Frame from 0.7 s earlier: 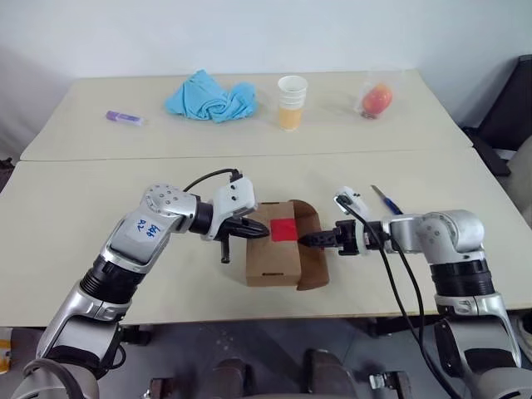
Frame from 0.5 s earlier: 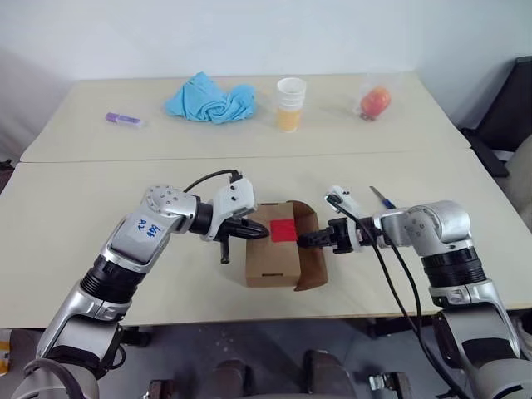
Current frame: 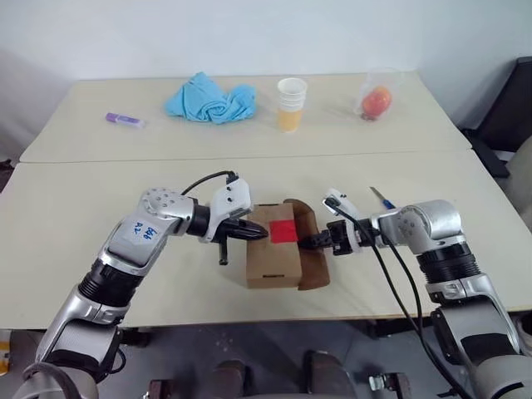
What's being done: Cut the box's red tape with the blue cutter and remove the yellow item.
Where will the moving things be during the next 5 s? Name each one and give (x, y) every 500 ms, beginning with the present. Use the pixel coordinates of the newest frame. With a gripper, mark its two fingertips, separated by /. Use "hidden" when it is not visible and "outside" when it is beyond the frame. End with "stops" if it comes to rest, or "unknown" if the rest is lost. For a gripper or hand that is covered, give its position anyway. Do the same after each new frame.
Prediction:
brown cardboard box with red tape: (283, 244) (342, 243) (383, 231) (390, 223) (388, 223) (388, 224) (389, 225) (366, 230) (351, 234) (347, 236) (347, 236)
yellow plush toy: hidden hidden hidden hidden hidden hidden (355, 236) (334, 240) (318, 246) (309, 248) (309, 248)
left gripper: (269, 235)/(267, 231) (320, 236)/(317, 232) (347, 239)/(344, 235) (344, 243)/(341, 239) (340, 242)/(337, 237) (342, 237)/(339, 233) (345, 232)/(342, 228) (316, 238)/(313, 234) (276, 239)/(271, 228) (229, 249)/(222, 221) (276, 254)/(280, 224)
right gripper: (298, 244)/(299, 241) (357, 240)/(359, 236) (388, 216)/(390, 212) (383, 201)/(386, 198) (385, 201)/(388, 198) (398, 201)/(401, 197) (411, 200)/(415, 197) (389, 210)/(392, 207) (380, 214)/(392, 206) (413, 212)/(438, 186) (448, 250)/(473, 208)

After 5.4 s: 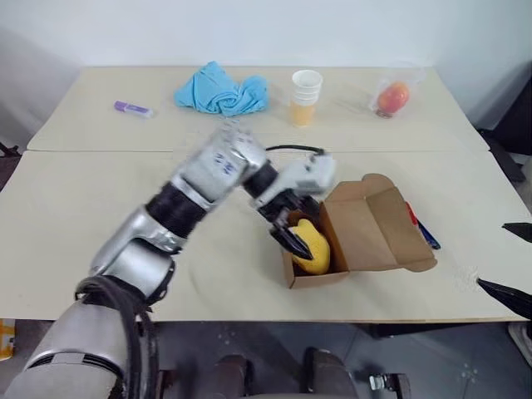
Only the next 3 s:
yellow plush toy: (309, 248) (311, 249) (312, 251) (313, 255) (328, 243) (344, 180) (182, 182)
left gripper: (313, 259)/(326, 226) (318, 250)/(319, 234) (309, 245)/(316, 235) (305, 256)/(317, 239) (321, 245)/(331, 227) (334, 175)/(332, 168) (175, 185)/(175, 180)
right gripper: (476, 280)/(502, 225) (464, 275)/(495, 221) (458, 270)/(488, 218) (451, 266)/(480, 216) (444, 262)/(473, 213) (431, 253)/(459, 207) (346, 245)/(363, 197)

